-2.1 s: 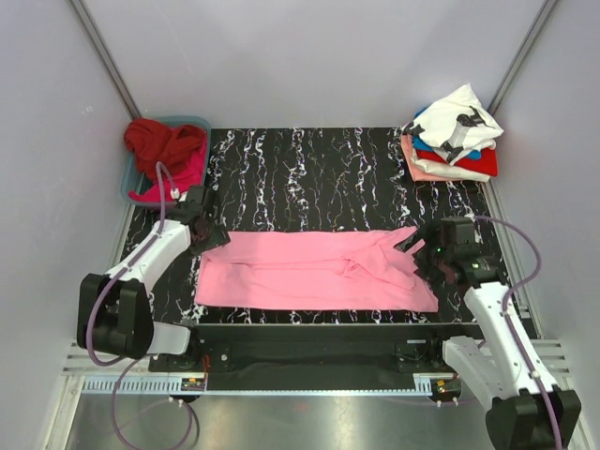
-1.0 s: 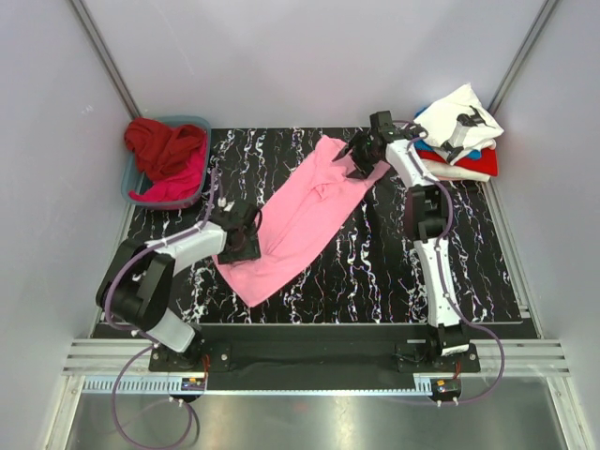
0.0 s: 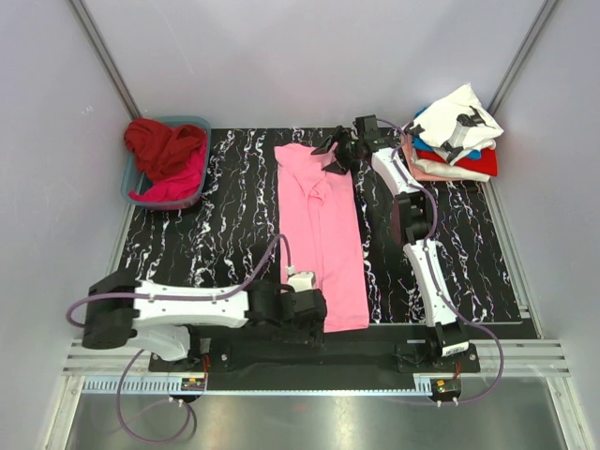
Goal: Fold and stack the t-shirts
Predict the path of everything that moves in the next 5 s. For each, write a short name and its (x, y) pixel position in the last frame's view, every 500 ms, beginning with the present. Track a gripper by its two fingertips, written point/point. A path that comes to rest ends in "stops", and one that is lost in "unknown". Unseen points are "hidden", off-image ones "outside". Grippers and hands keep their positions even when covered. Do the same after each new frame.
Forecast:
pink t-shirt: (322, 239) (322, 238) (322, 238) (322, 238) (322, 238) (322, 238) (322, 238) (322, 238) (322, 232) (322, 209) (322, 204)
robot's left gripper: (296, 339)/(322, 341) (268, 325)/(297, 325) (264, 321)/(287, 318) (277, 325)/(298, 321) (279, 327)/(299, 324) (278, 328)/(298, 325) (282, 329)/(297, 326) (288, 327)/(289, 327) (301, 308)/(301, 308) (291, 257)/(292, 257) (289, 228)/(290, 227)
robot's right gripper: (313, 156)/(324, 170) (331, 148)/(347, 166) (367, 232)/(383, 244) (373, 310)/(381, 316) (367, 320)/(378, 325) (365, 319)/(371, 321) (366, 319)/(367, 319) (366, 318)/(366, 318) (364, 297)/(364, 297) (366, 243)/(366, 243) (365, 213)/(365, 213)

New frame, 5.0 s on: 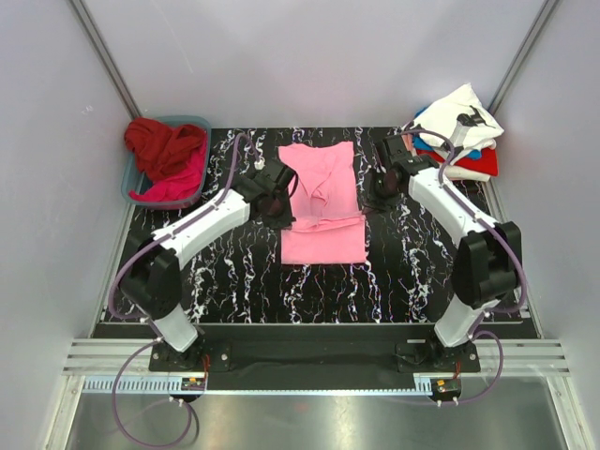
robot's left gripper: (289, 228)/(290, 227) (288, 228)/(290, 227) (279, 222)/(298, 218) (260, 200)/(285, 195) (278, 229)/(297, 227) (283, 218)/(301, 217) (260, 197)/(287, 196) (266, 260)/(291, 253) (280, 260)/(298, 252) (289, 265)/(298, 261) (287, 262)/(301, 256)
robot's right gripper: (365, 213)/(365, 213) (363, 208)/(363, 208) (356, 203)/(372, 208) (371, 198)/(386, 205) (348, 216)/(349, 216) (348, 208)/(349, 208) (355, 195)/(365, 198) (361, 241)/(375, 247) (361, 251)/(368, 254) stops

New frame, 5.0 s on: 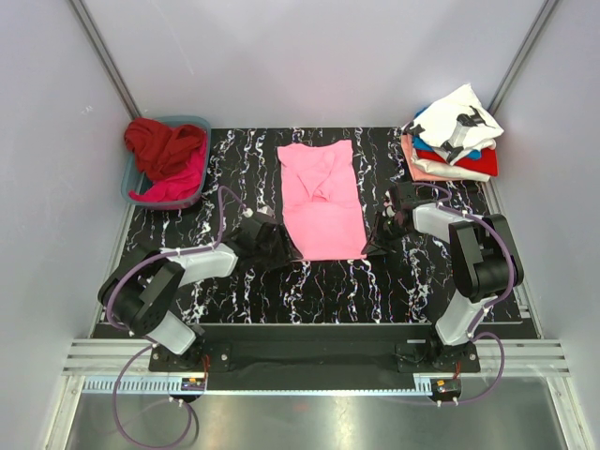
pink t-shirt: (322, 202) (322, 204) (322, 213) (324, 231) (323, 222) (324, 217) (324, 209) (324, 208) (323, 208) (322, 208) (323, 214)
robot's left gripper: (287, 261)/(301, 255) (291, 259)/(291, 259) (294, 268)/(294, 268) (292, 297)/(292, 297) (284, 253)/(284, 253) (281, 205)/(282, 205) (254, 212)/(281, 205) (255, 233)/(281, 224) (277, 234)/(300, 226) (284, 237)/(305, 230) (272, 254)/(294, 246)
robot's right gripper: (363, 253)/(364, 253) (364, 253)/(364, 253) (368, 261)/(368, 261) (370, 282)/(370, 282) (369, 241)/(369, 241) (362, 185)/(362, 185) (345, 181)/(368, 194) (355, 209)/(374, 220) (342, 238)/(350, 242) (340, 233)/(353, 240) (346, 236)/(346, 236)

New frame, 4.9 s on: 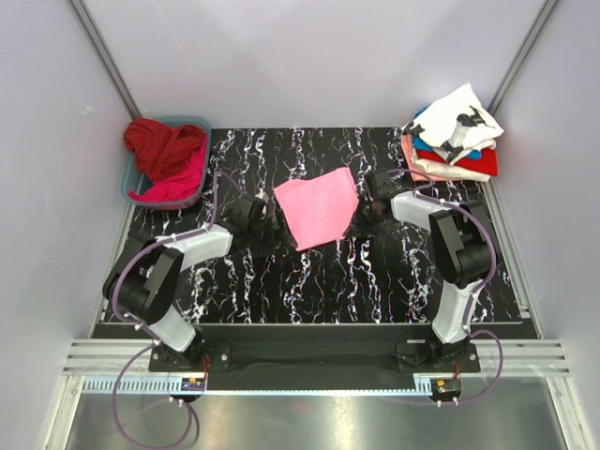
pink t-shirt: (321, 208) (332, 237) (337, 251) (337, 252) (336, 253) (335, 254) (338, 251) (340, 247) (341, 247) (347, 239) (382, 200)
robot's left gripper: (274, 252)/(296, 244) (263, 253)/(286, 246) (253, 259)/(277, 252) (223, 270)/(251, 264) (200, 277)/(231, 273) (196, 267)/(229, 261) (192, 208)/(200, 191) (187, 211)/(189, 186) (211, 219)/(215, 193) (187, 250)/(212, 239) (171, 257)/(205, 249)
robot's right gripper: (346, 235)/(346, 235) (345, 256)/(345, 256) (349, 264)/(377, 274) (375, 233)/(399, 247) (365, 219)/(379, 229) (367, 231)/(367, 231) (369, 221)/(369, 221) (370, 220)/(370, 220) (371, 221)/(371, 221) (373, 209)/(373, 209) (395, 170)/(395, 170)

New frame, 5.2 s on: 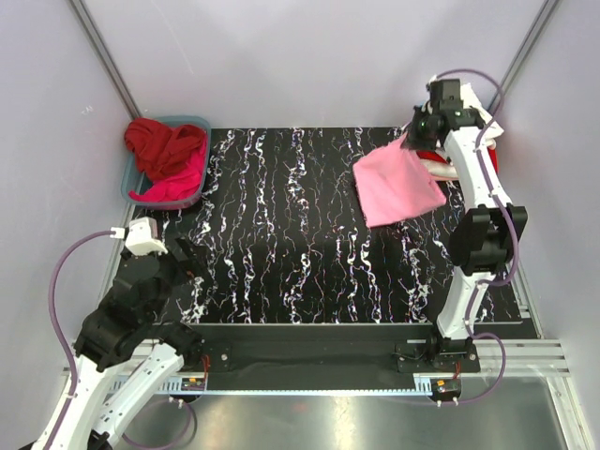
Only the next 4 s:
pink t-shirt: (397, 183) (421, 146) (434, 136) (445, 123) (450, 113) (459, 119) (465, 130) stops
robot's right gripper: (405, 147)/(405, 147) (435, 110)/(435, 110) (452, 93)/(452, 93) (466, 85)/(466, 85) (472, 74)/(472, 74) (491, 70)/(496, 74) (505, 81)/(522, 103) (492, 60)/(505, 86) (301, 198)/(328, 201)

